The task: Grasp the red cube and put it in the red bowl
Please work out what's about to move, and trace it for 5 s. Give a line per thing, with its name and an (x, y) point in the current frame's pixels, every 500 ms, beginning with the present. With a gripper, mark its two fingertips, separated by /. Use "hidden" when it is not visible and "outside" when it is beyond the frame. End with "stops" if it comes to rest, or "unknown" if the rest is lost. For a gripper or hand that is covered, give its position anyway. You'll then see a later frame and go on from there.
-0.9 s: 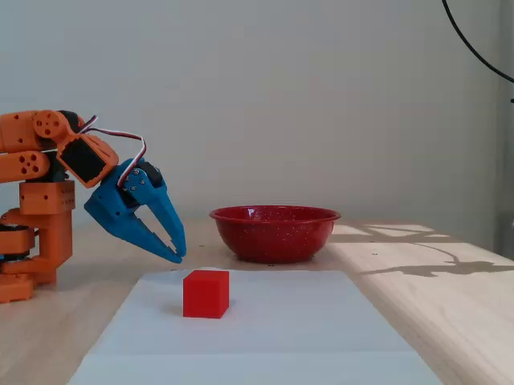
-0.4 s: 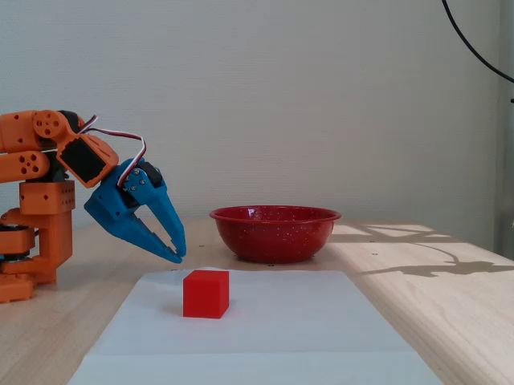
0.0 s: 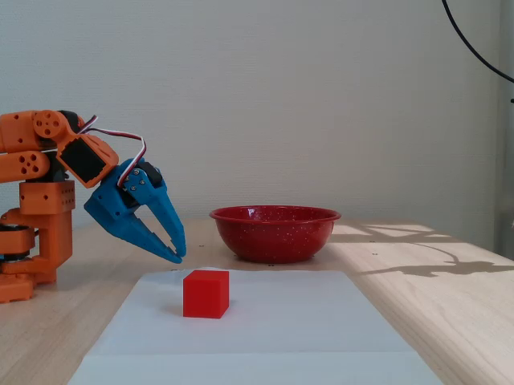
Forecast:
red cube: (206, 294) (206, 294) (206, 294) (206, 294) (206, 294) (206, 294) (206, 294) (217, 294) (219, 294) (212, 292) (210, 234)
blue gripper: (180, 261)/(183, 255) (153, 254)/(157, 248) (140, 213)/(150, 206) (139, 220)/(193, 206) (155, 235)/(243, 209) (173, 258)/(272, 229) (182, 286)/(283, 259) (192, 305)/(292, 278) (194, 309)/(283, 291) (192, 312)/(244, 309) (192, 252)/(235, 256)

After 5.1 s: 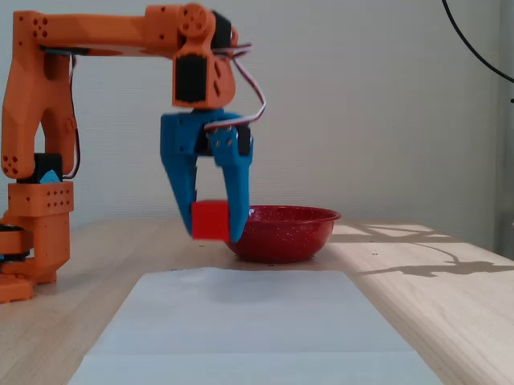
red cube: (210, 220) (241, 158) (251, 131) hidden hidden hidden hidden hidden hidden hidden hidden
blue gripper: (192, 237)/(234, 241) (226, 176)/(263, 172) (241, 149)/(271, 138) (251, 197)/(284, 181) (246, 200)/(260, 193) (224, 160)/(230, 154) (205, 157)/(209, 151) (201, 217)/(204, 210) (212, 228)/(214, 221) (192, 249)/(195, 243) (181, 261)/(184, 254)

